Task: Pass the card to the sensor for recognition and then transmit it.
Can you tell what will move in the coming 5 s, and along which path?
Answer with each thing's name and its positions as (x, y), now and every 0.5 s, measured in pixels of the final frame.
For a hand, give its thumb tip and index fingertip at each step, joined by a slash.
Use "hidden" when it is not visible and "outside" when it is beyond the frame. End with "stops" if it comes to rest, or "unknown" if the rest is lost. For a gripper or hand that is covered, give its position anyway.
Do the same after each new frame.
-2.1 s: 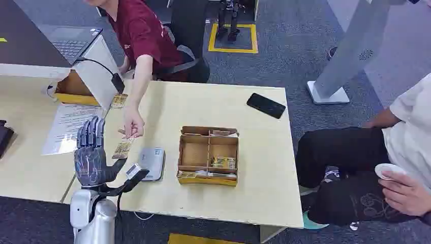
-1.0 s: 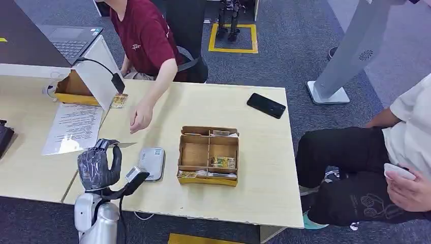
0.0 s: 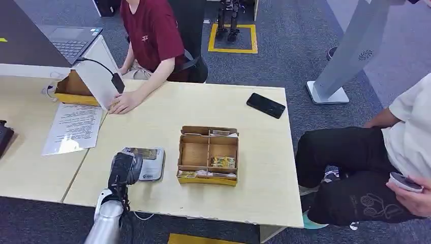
tan printed card: (142, 154) (140, 162) (141, 165) (145, 163) (149, 156) (154, 152) (158, 152) (150, 148) (115, 133) (94, 118) (91, 112)
grey card reader: (151, 164) (151, 164) (151, 164) (152, 164) (152, 164) (153, 164) (155, 163) (164, 162) stops
white and grey handheld device: (406, 183) (406, 183) (397, 176) (387, 169) (374, 165) (373, 167) (381, 165) (407, 168) (386, 172) (377, 173) (375, 173)
robot hand: (137, 156)/(131, 151) (135, 163)/(130, 159) (137, 166)/(131, 161) (140, 162)/(136, 158) (146, 155)/(142, 150) (152, 152)/(148, 146) (154, 152)/(150, 147) (147, 150)/(140, 148) (113, 137)/(106, 135) (93, 123)/(87, 123) (93, 121)/(84, 121)
maroon-shirted person's right hand (as seen): (114, 97)/(109, 107) (112, 97)/(108, 105) (112, 97)/(107, 104) (113, 98)/(108, 108) (114, 98)/(108, 108) (115, 98)/(109, 108) (116, 98)/(110, 109) (114, 96)/(110, 105) (132, 100)/(132, 106) (120, 96)/(118, 102) (104, 93)/(103, 99)
white-shirted person's right hand (as seen): (409, 177)/(387, 183) (410, 179)/(387, 184) (400, 170)/(378, 177) (390, 162)/(370, 169) (375, 157)/(359, 166) (374, 159)/(357, 168) (384, 158)/(364, 165) (416, 166)/(389, 167) (388, 164)/(369, 173) (377, 163)/(361, 174) (375, 164)/(360, 175)

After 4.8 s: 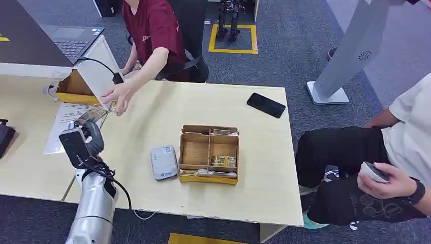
tan printed card: (90, 116) (93, 103) (97, 91) (110, 101) (118, 105) stops
laminated text sheet: (73, 128) (73, 128) (73, 128) (73, 128) (73, 128) (73, 128) (74, 129) (74, 131) (78, 139) (83, 146) (82, 146)
white and grey handheld device: (375, 173) (375, 173) (375, 173) hidden hidden hidden (412, 156) (407, 157) (402, 157) (399, 156) (398, 155)
robot hand: (90, 121)/(84, 121) (99, 121)/(85, 122) (108, 122)/(87, 122) (130, 135)/(103, 118) (154, 159)/(126, 126) (178, 188)/(166, 152) (190, 199)/(196, 167) (190, 193)/(196, 160) (188, 186)/(191, 153) (187, 184)/(188, 152) (188, 183)/(188, 150)
maroon-shirted person's right hand (as seen): (103, 95)/(102, 102) (107, 89)/(104, 94) (110, 84)/(107, 87) (114, 94)/(111, 102) (116, 100)/(112, 110) (107, 106)/(103, 117) (99, 115)/(98, 129) (99, 120)/(99, 135) (102, 126)/(101, 140) (101, 130)/(103, 142) (98, 124)/(105, 141)
white-shirted person's right hand (as seen): (374, 164)/(360, 175) (375, 163)/(360, 176) (376, 163)/(360, 177) outside outside (410, 146)/(409, 159) (398, 148)/(398, 160) (393, 149)/(393, 162) (390, 150)/(389, 163) (386, 150)/(386, 162) (383, 149)/(384, 161)

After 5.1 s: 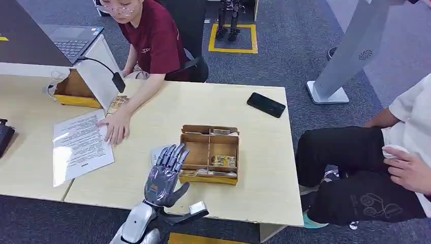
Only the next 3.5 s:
yellow printed card: (188, 174) (188, 174) (188, 174) (187, 173) (186, 169) (174, 151) (154, 123) (138, 111)
laminated text sheet: (82, 146) (80, 146) (79, 146) (79, 146) (79, 146) (76, 145) (70, 142) (67, 141)
white and grey handheld device: (397, 154) (395, 156) (398, 158) (397, 158) hidden (422, 140) (405, 146) (394, 155)
robot hand: (188, 183)/(188, 150) (190, 184)/(190, 151) (191, 183)/(191, 151) (186, 175)/(185, 169) (183, 171)/(183, 165) (173, 152)/(173, 145) (155, 124)/(154, 117) (139, 113)/(137, 106)
maroon-shirted person's right hand (as seen): (97, 123)/(105, 141) (97, 125)/(102, 140) (97, 125)/(101, 140) (98, 125)/(102, 140) (98, 125)/(102, 140) (97, 123)/(99, 139) (118, 115)/(118, 127) (135, 110)/(135, 117)
white-shirted person's right hand (as seen): (383, 148)/(384, 160) (380, 152)/(382, 162) (385, 154)/(385, 164) (384, 155)/(385, 164) outside (413, 140)/(407, 150) (394, 146)/(390, 156) (383, 154)/(380, 164)

